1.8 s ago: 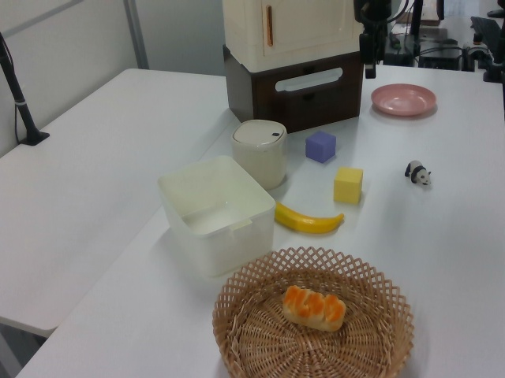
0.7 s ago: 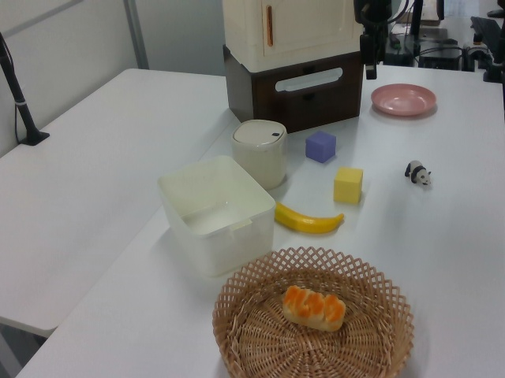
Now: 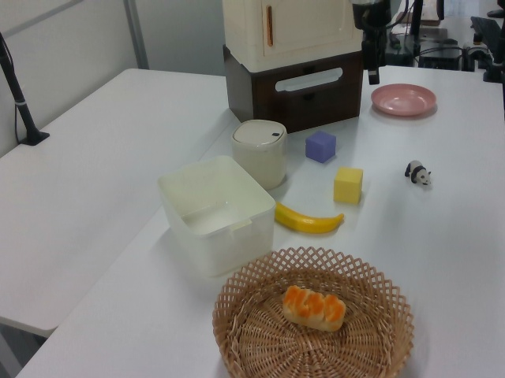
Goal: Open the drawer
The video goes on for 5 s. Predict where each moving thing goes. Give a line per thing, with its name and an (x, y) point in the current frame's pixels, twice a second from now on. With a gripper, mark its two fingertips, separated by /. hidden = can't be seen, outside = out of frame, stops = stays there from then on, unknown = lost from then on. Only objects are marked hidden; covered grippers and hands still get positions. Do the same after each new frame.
gripper: (381, 67)/(375, 84) (352, 64)/(356, 80) (326, 56)/(334, 75) (316, 67)/(322, 86) (313, 77)/(319, 94) (313, 84)/(317, 93) (312, 85)/(314, 90) (321, 91)/(323, 95) (334, 99)/(337, 102) (342, 102)/(344, 105) (328, 85)/(331, 93)

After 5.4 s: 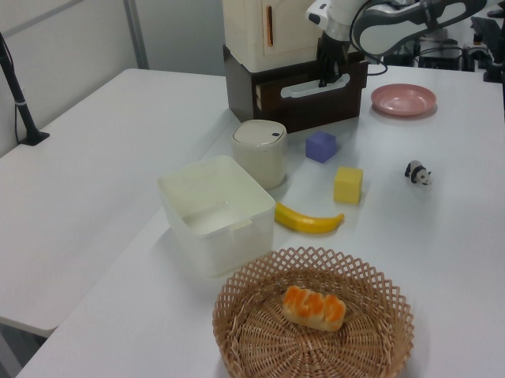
brown drawer with white handle: (311, 83) (311, 83) (311, 83) (311, 83) (311, 83) (311, 84) (311, 84) (312, 85) (316, 91) (318, 94) (319, 94)
gripper: (319, 78)/(322, 86) (318, 78)/(321, 86) (317, 77)/(320, 85) (317, 74)/(319, 82) (319, 84)/(322, 91) (320, 88)/(322, 93) (320, 89)/(321, 92) (321, 90)/(322, 93) (328, 100)/(330, 103) (331, 104)/(332, 107) (332, 90)/(338, 107)

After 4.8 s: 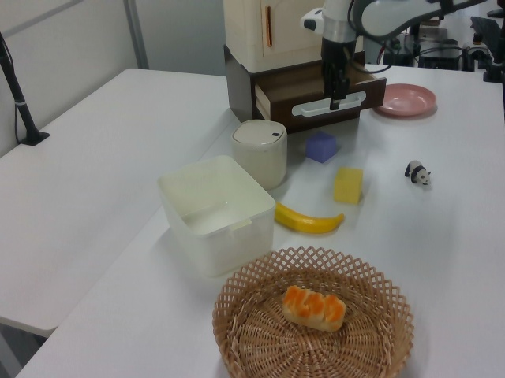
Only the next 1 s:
gripper: (327, 96)/(333, 109) (359, 84)/(353, 104) (371, 78)/(361, 97)

